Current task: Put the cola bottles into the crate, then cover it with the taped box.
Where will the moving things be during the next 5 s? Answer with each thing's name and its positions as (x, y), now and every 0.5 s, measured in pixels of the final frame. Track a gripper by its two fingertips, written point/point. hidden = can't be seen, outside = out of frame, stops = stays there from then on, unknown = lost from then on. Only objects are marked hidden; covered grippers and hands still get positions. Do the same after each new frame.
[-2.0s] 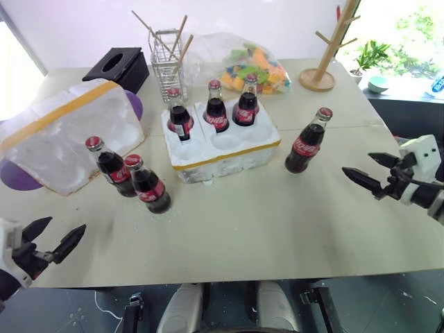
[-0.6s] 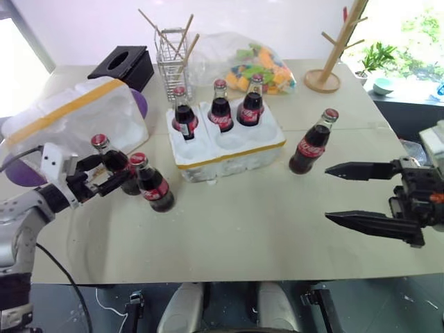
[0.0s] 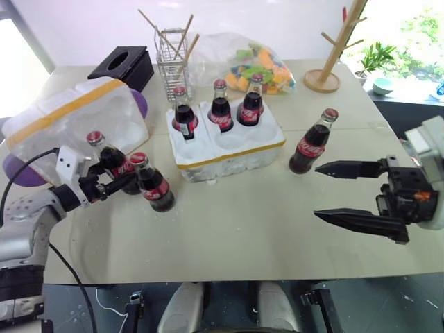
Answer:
glass cola bottle: (117, 164) (124, 101) (163, 75) (180, 118) (184, 131) (189, 139) (189, 139) (189, 139) (189, 139) (194, 137) (194, 137)
glass cola bottle: (153, 183) (153, 183) (153, 183) (153, 183) (153, 183) (153, 183) (153, 183) (152, 183) (149, 180) (192, 143) (212, 133)
left gripper: (114, 161)/(136, 176) (127, 101)/(146, 117) (164, 78)/(180, 96) (182, 114)/(194, 139) (183, 116)/(193, 142) (167, 119)/(176, 148) (146, 150)/(155, 182) (142, 169)/(150, 201) (148, 171)/(160, 194) (192, 137)/(210, 163) (207, 133)/(228, 150)
right gripper: (314, 169)/(314, 212) (318, 171)/(315, 211) (324, 166)/(314, 203) (329, 160)/(314, 193) (315, 157)/(303, 192) (300, 156)/(292, 192) (293, 158)/(287, 193) (291, 159)/(287, 193) (298, 157)/(291, 192) (294, 160)/(289, 193) (296, 162)/(287, 196)

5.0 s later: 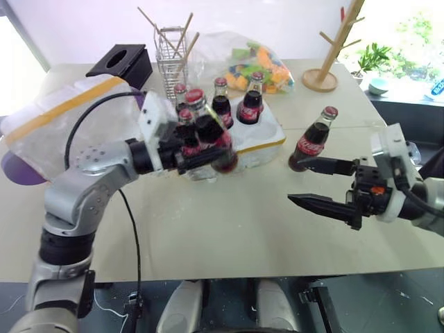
glass cola bottle: (194, 137) (194, 137) (194, 137) (194, 137) (194, 137) (194, 137) (194, 137) (194, 137) (189, 139) (182, 139) (182, 139)
glass cola bottle: (212, 133) (187, 128) (212, 100) (227, 112) (235, 105) (226, 114) (233, 127) (228, 130) (227, 128) (221, 129) (216, 128)
glass cola bottle: (313, 141) (313, 141) (313, 141) (313, 141) (313, 141) (313, 141) (313, 141) (313, 141) (308, 140) (302, 138) (302, 87)
white foam box with yellow tape: (75, 131) (75, 131) (75, 131) (75, 131) (75, 131) (75, 131) (75, 131) (75, 131) (70, 133) (65, 137) (65, 137)
left gripper: (207, 133)/(228, 150) (187, 123)/(202, 147) (212, 99)/(231, 114) (225, 108)/(244, 126) (232, 101)/(253, 114) (224, 112)/(241, 123) (225, 103)/(251, 121) (199, 76)/(217, 111) (146, 133)/(146, 164) (153, 137)/(155, 171) (144, 133)/(151, 166)
right gripper: (296, 162)/(287, 196) (299, 164)/(289, 197) (300, 164)/(289, 196) (300, 166)/(288, 196) (300, 166)/(287, 197) (310, 159)/(293, 188) (312, 157)/(293, 185) (339, 148)/(317, 168) (333, 144)/(309, 154) (305, 134)/(288, 142) (306, 84)/(288, 97)

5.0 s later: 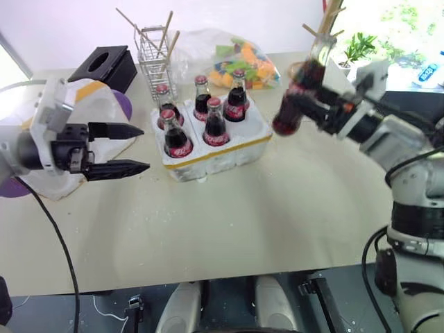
glass cola bottle: (302, 87) (260, 94) (253, 108) (250, 119) stops
white foam box with yellow tape: (65, 137) (65, 137) (65, 137) (65, 137) (65, 137) (67, 136) (69, 136) (70, 136) (73, 134) (76, 133) (92, 119)
left gripper: (144, 133)/(151, 166) (143, 132)/(153, 165) (128, 136)/(138, 167) (105, 143)/(117, 171) outside outside outside outside (21, 165)/(34, 180) (25, 168)/(37, 178) (35, 153)/(44, 163)
right gripper: (306, 84)/(288, 97) (264, 93)/(245, 106) (266, 102)/(247, 117) (287, 105)/(267, 126) (307, 109)/(291, 134) (311, 111)/(293, 135) (315, 114)/(295, 137) (319, 115)/(298, 138) (320, 116)/(299, 139) (320, 116)/(299, 138) (319, 114)/(297, 136)

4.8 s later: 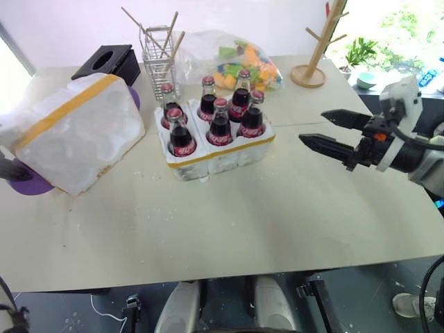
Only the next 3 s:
white foam box with yellow tape: (77, 133) (115, 98) (154, 63) (190, 52) (210, 86) (217, 105) (218, 108)
left gripper: (23, 168)/(33, 178) (53, 131)/(61, 141) (83, 93)/(88, 105) (117, 76)/(120, 89) (142, 91)/(145, 104) (126, 104)/(135, 134) (110, 103)/(133, 148)
right gripper: (321, 114)/(298, 136) (317, 115)/(295, 136) (313, 115)/(292, 136) (309, 120)/(288, 139) (310, 124)/(288, 143) (312, 127)/(290, 144) (315, 126)/(293, 144)

